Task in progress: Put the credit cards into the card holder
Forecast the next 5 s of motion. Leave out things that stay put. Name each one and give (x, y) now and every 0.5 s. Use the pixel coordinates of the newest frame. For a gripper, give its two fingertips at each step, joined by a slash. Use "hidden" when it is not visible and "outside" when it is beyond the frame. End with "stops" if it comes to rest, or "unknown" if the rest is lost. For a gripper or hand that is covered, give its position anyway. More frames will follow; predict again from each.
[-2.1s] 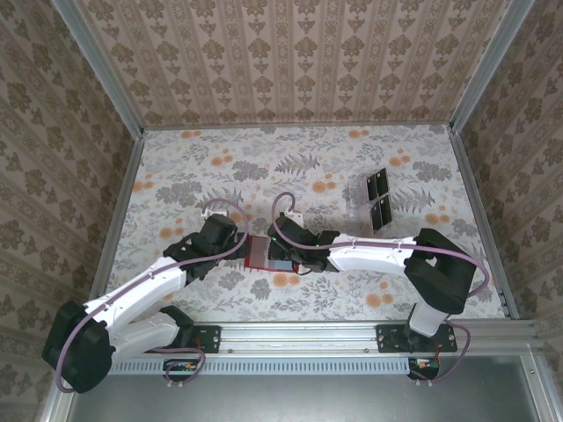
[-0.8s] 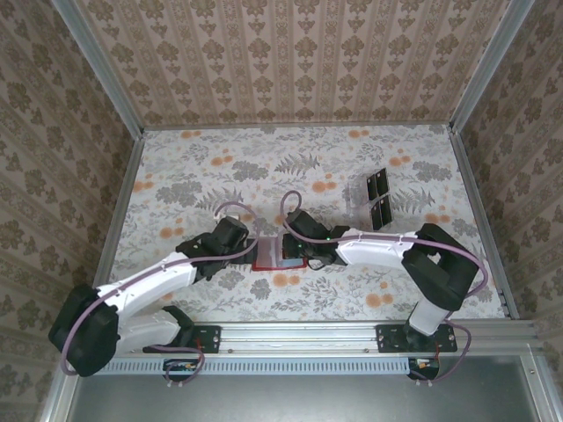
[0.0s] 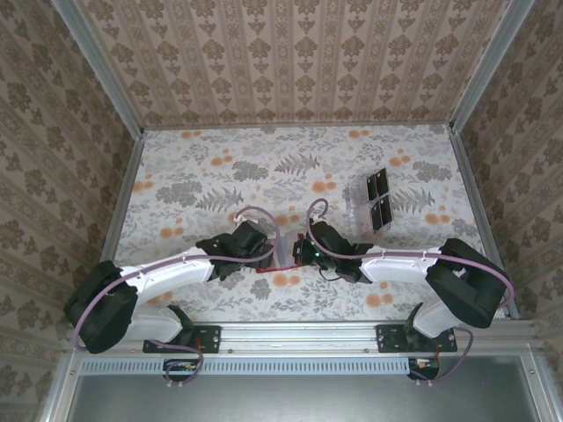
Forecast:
pale pink patterned credit card: (289, 244) (285, 242) (283, 243) (282, 244) (281, 246) (281, 249) (280, 252) stops
robot's left gripper: (234, 245)/(265, 250) (227, 252)/(257, 257) (223, 253)/(253, 257) (222, 252)/(252, 257) (221, 252)/(252, 257) (221, 252)/(252, 257) (221, 252)/(252, 257) (219, 252)/(250, 256) (219, 252)/(249, 256) (216, 249)/(247, 252) (225, 245)/(256, 249)
robot's right gripper: (295, 248)/(296, 248) (288, 242)/(288, 242) (288, 244)/(289, 244) (287, 245)/(287, 245) (284, 247)/(285, 247) (286, 251)/(286, 251) (286, 254)/(286, 254) stops

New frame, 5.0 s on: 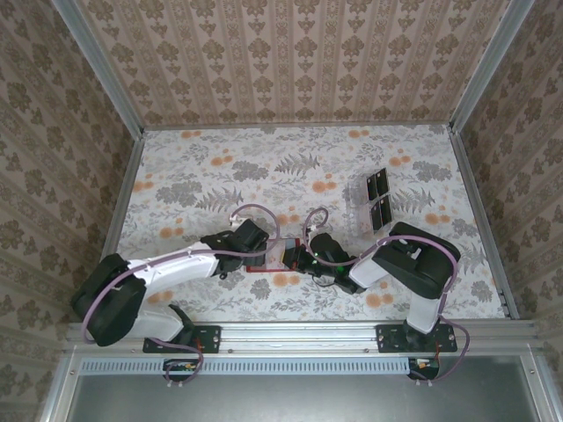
robot's left gripper: (225, 244)/(256, 249) (223, 251)/(254, 254) (222, 254)/(253, 254) (220, 254)/(251, 254) (215, 255)/(246, 255) stops
robot's right gripper: (282, 256)/(282, 256) (283, 256)/(283, 256) (282, 255)/(283, 255) (280, 254)/(280, 254) (286, 245)/(286, 245) (279, 245)/(279, 245) (273, 247)/(274, 247) (272, 250)/(272, 250) (275, 248)/(275, 248) (274, 249)/(275, 249) (271, 251)/(271, 251)

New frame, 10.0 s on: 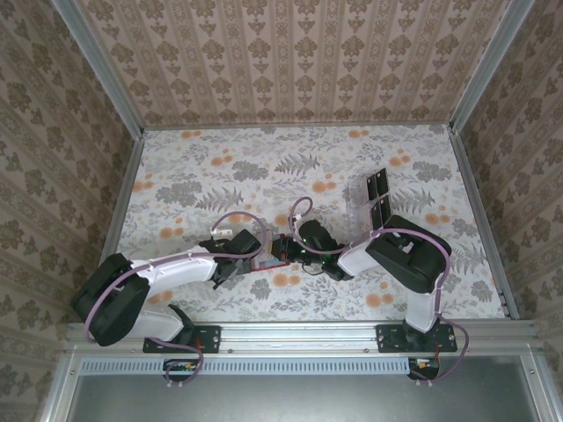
pale pink patterned credit card: (265, 246) (263, 248) (261, 251) (262, 251) (262, 251) (259, 252) (259, 252) (259, 253) (257, 254) stops
robot's left gripper: (206, 263)/(237, 260) (206, 263)/(238, 260) (206, 263)/(238, 260) (207, 263)/(238, 260) (207, 263)/(238, 260) (205, 263)/(236, 260) (205, 263)/(236, 260) (202, 264)/(233, 260) (195, 262)/(227, 256) stops
robot's right gripper: (270, 247)/(270, 247) (268, 249)/(268, 249) (267, 251)/(267, 252) (269, 253)/(269, 253) (269, 254)/(269, 254) (265, 253)/(266, 254) (265, 254)/(266, 254) (265, 256)/(265, 256) (262, 257)/(262, 257) (260, 257)/(260, 257) (256, 254)/(268, 256)

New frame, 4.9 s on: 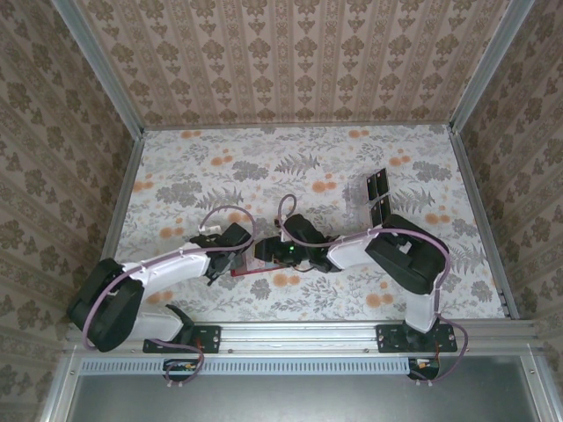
robot's right gripper: (255, 254)/(265, 257) (263, 251)/(274, 252) (265, 252)/(272, 252) (263, 253)/(264, 253) (252, 256)/(253, 256) (256, 248)/(261, 248) (264, 249)/(269, 249) (261, 252)/(264, 252) (253, 255)/(255, 255) (249, 254)/(256, 254) (262, 253)/(267, 253)

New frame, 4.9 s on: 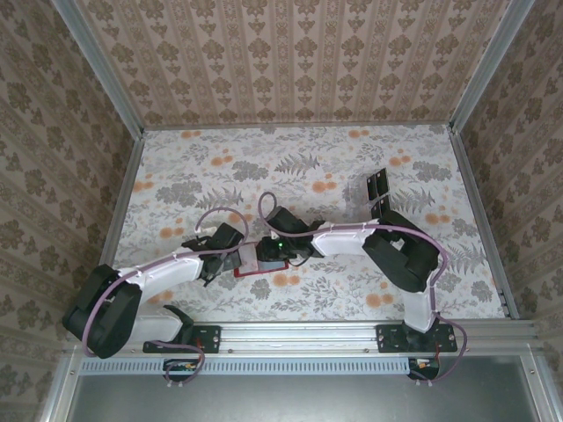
red card holder: (260, 258) (274, 250) (278, 251) (278, 251) (275, 251) (274, 251) (274, 251) (274, 251) (274, 251) (270, 251) (267, 251)
pale pink patterned credit card: (248, 258) (262, 250) (266, 251) (266, 251) (263, 251) (262, 251) (261, 251) (261, 251) (261, 251) (258, 251) (254, 251)
robot's left gripper: (198, 263)/(228, 256) (203, 254)/(233, 248) (205, 254)/(236, 248) (209, 255)/(239, 250) (209, 257)/(239, 252) (209, 258)/(240, 253) (209, 253)/(239, 247) (211, 242)/(241, 237) stops
robot's right gripper: (259, 254)/(265, 254) (277, 248)/(282, 248) (277, 243)/(283, 242) (274, 252)/(278, 252) (271, 254)/(274, 254) (267, 254)/(270, 254) (263, 252)/(269, 252) (265, 252)/(272, 252) (265, 255)/(272, 256) (260, 255)/(266, 256) (261, 244)/(271, 245)

